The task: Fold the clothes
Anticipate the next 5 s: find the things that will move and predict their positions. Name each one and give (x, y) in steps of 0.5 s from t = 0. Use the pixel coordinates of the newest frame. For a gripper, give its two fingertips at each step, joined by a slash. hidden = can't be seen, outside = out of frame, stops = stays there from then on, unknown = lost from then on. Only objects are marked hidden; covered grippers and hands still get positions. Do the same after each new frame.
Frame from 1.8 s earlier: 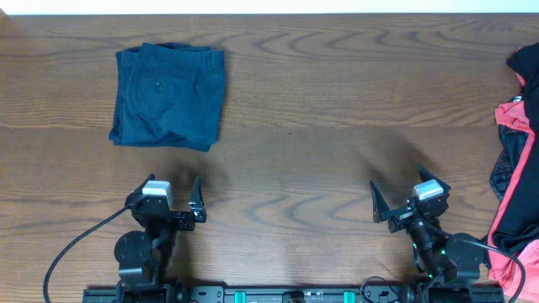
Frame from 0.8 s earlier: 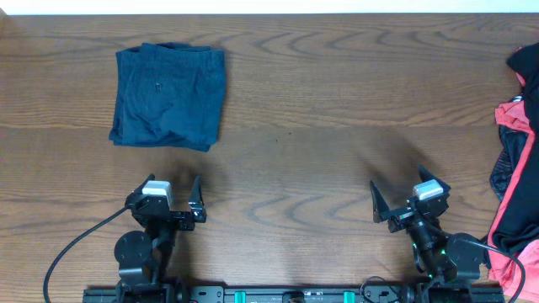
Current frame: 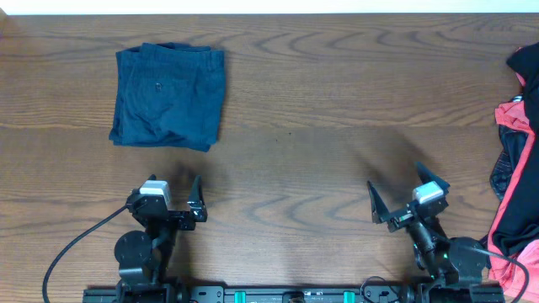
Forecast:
black t-shirt: (526, 164) (526, 164) (526, 164) (526, 164) (526, 164) (526, 164) (526, 164) (526, 161) (527, 156) (524, 145) (422, 89)
robot's left gripper: (155, 178)/(198, 179) (149, 157)/(195, 160) (164, 150)/(205, 140) (166, 150)/(206, 140) (166, 151)/(206, 141) (166, 152)/(206, 142) (166, 152)/(206, 142) (166, 152)/(206, 142) (166, 152)/(206, 142) (166, 152)/(206, 142) (153, 141)/(196, 132)
robot's right gripper: (370, 183)/(413, 164) (379, 161)/(423, 142) (369, 121)/(406, 118) (470, 56)/(506, 78) outside outside outside outside outside outside (437, 5)/(437, 5)

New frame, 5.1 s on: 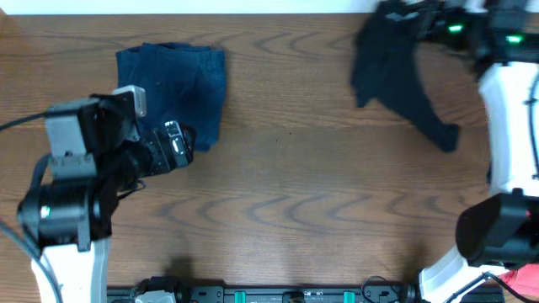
black t-shirt: (398, 77) (341, 108) (318, 120) (318, 120) (320, 120) (342, 107) (369, 91) (396, 76) (444, 92) (397, 97) (392, 108)
robot's left gripper: (149, 140)/(194, 132) (153, 152)/(196, 142) (154, 151)/(197, 141) (155, 151)/(197, 141) (155, 151)/(197, 141) (155, 151)/(197, 140) (159, 153)/(200, 141) (202, 140)/(243, 139) (209, 136)/(249, 137) (207, 136)/(247, 137) (201, 133)/(243, 135)
robot's right gripper: (402, 11)/(402, 11) (304, 51)/(331, 43) (385, 70)/(417, 75) (363, 93)/(384, 95) (369, 96)/(369, 96) (436, 50)/(436, 50) (483, 41)/(483, 41) outside outside outside outside

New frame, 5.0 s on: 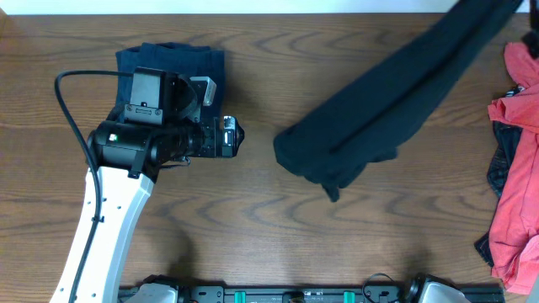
black t-shirt: (392, 108) (398, 128) (392, 134) (389, 137) (389, 137) (389, 137) (389, 137) (389, 137) (389, 137) (383, 138) (367, 149)
robot's left gripper: (201, 133)/(243, 135) (201, 135)/(242, 137) (246, 148)/(285, 160) (330, 185)/(360, 207) (342, 185)/(368, 203) (348, 191)/(360, 199) (314, 154)/(316, 155) (337, 166)/(362, 180) (349, 195)/(366, 205) (339, 198)/(340, 199) (285, 150)/(286, 151)
robot's right gripper: outside (503, 16)/(503, 16) (485, 32)/(520, 48) (475, 36)/(510, 52) (474, 36)/(509, 53) (474, 38)/(508, 54) (470, 45)/(504, 62) (466, 52)/(499, 69) (466, 52)/(499, 69) (465, 53)/(499, 70) (458, 70)/(491, 87)

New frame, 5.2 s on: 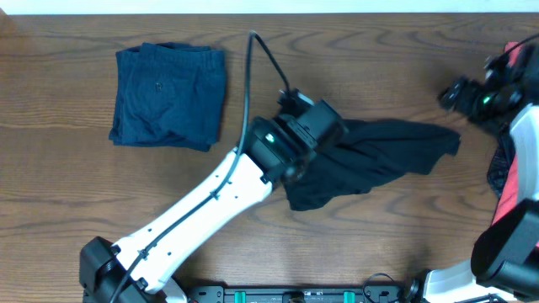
black t-shirt: (358, 157) (334, 157) (328, 152) (338, 138) (337, 149) (338, 157) (336, 161) (333, 163) stops
robot's left gripper: (264, 134)/(265, 134) (230, 110)/(231, 111) (227, 111)/(228, 111) (207, 111)/(207, 111) (182, 122)/(183, 122) (223, 116)/(224, 116) (257, 122)/(258, 122) stops
robot's right gripper: (441, 96)/(471, 113) (386, 151)/(411, 165) (378, 164)/(380, 165) (440, 99)/(440, 99) (463, 116)/(463, 116) (460, 132)/(460, 132) (423, 132)/(440, 146) (388, 174)/(405, 183) (382, 174)/(392, 180) (373, 175)/(385, 184) (376, 177)/(386, 184)

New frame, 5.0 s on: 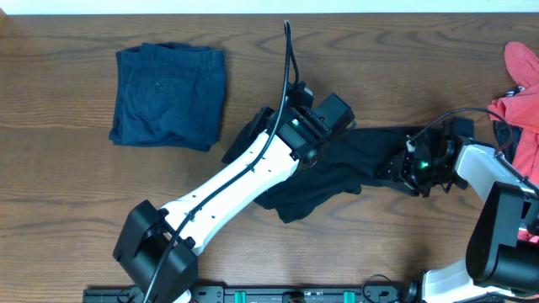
robot's right gripper: (377, 177)/(386, 183) (379, 175)/(383, 179) (378, 173)/(385, 180) (376, 175)/(384, 182) (374, 171)/(381, 179) (371, 167)/(378, 176) (374, 176)/(385, 184) (381, 174)/(393, 183) (379, 174)/(384, 178) (383, 181)/(391, 186) (378, 174)/(384, 179)

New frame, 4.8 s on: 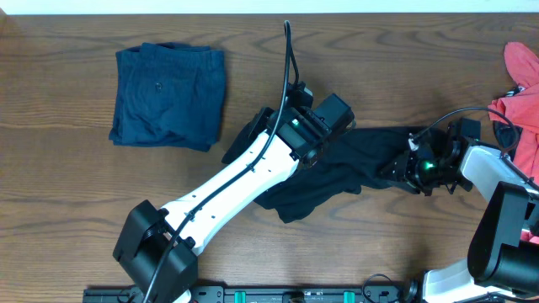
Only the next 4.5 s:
black t-shirt: (333, 163) (333, 163) (340, 159) (377, 130) (375, 138) (376, 124) (378, 61) (355, 76) (340, 101) (324, 126)
robot's left gripper: (259, 120)/(260, 121) (259, 120)/(260, 121) (255, 124)/(256, 124) (236, 110)/(237, 111) (200, 126)/(201, 126) (244, 76)/(245, 77) outside (250, 108)/(251, 108) (239, 108)/(264, 123) (225, 103)/(262, 121)
robot's right gripper: (379, 175)/(386, 180) (375, 179)/(382, 182) (384, 160)/(384, 160) (512, 52)/(512, 52) outside outside outside (482, 67)/(485, 69) (462, 87)/(483, 95) (425, 117)/(444, 127)

